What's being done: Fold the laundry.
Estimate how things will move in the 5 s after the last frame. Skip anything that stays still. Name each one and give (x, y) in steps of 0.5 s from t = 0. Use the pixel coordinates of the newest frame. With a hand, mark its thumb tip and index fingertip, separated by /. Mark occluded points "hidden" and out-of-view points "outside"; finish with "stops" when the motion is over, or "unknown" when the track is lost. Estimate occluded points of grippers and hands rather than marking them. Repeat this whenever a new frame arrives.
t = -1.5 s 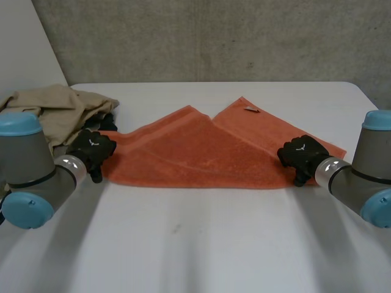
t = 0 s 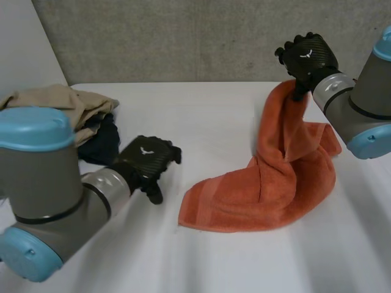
orange towel: (271, 174) (264, 167) (256, 161) (249, 154) (188, 149) (183, 156) (201, 147) (195, 52) (205, 151) stops
left robot hand: (157, 200)/(178, 161) (165, 182)/(185, 147) (174, 164)/(192, 134) (182, 146)/(199, 121) (146, 91)/(152, 74) (118, 91)/(121, 78) (106, 114)/(110, 103) (99, 66)/(104, 47) (119, 180)/(131, 147) (104, 192)/(118, 157) (102, 194)/(116, 163)
right robot hand: (298, 98)/(282, 62) (307, 133)/(285, 94) (317, 168)/(289, 126) (327, 203)/(293, 157) (292, 199)/(273, 175) (293, 165)/(284, 153) (317, 105)/(310, 96) (327, 53)/(319, 33) (305, 177)/(285, 136) (313, 186)/(305, 153) (317, 181)/(311, 157)

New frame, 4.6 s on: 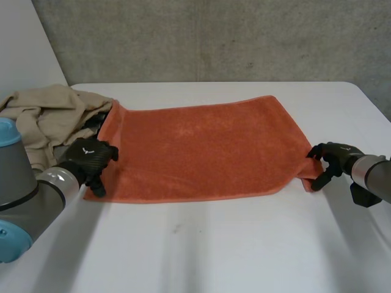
orange towel: (205, 151) (205, 152) (206, 152) (206, 152) (206, 152) (208, 151) (213, 150) (212, 170) (204, 46) (206, 60) (213, 118)
left robot hand: (101, 194)/(115, 159) (102, 194)/(116, 164) (102, 195)/(117, 170) (102, 195)/(118, 172) (102, 198)/(118, 173) (96, 194)/(110, 171) (77, 179)/(88, 163) (82, 149)/(92, 137) (56, 50)/(59, 37) (67, 71)/(69, 58) (88, 125)/(92, 113)
right robot hand: (315, 187)/(309, 156) (317, 179)/(311, 157) (320, 171)/(314, 157) (320, 169)/(313, 159) (317, 172)/(311, 162) (326, 172)/(318, 162) (353, 165)/(344, 158) (358, 145)/(347, 138) (366, 30)/(356, 27) (353, 69)/(343, 58) (334, 150)/(323, 131)

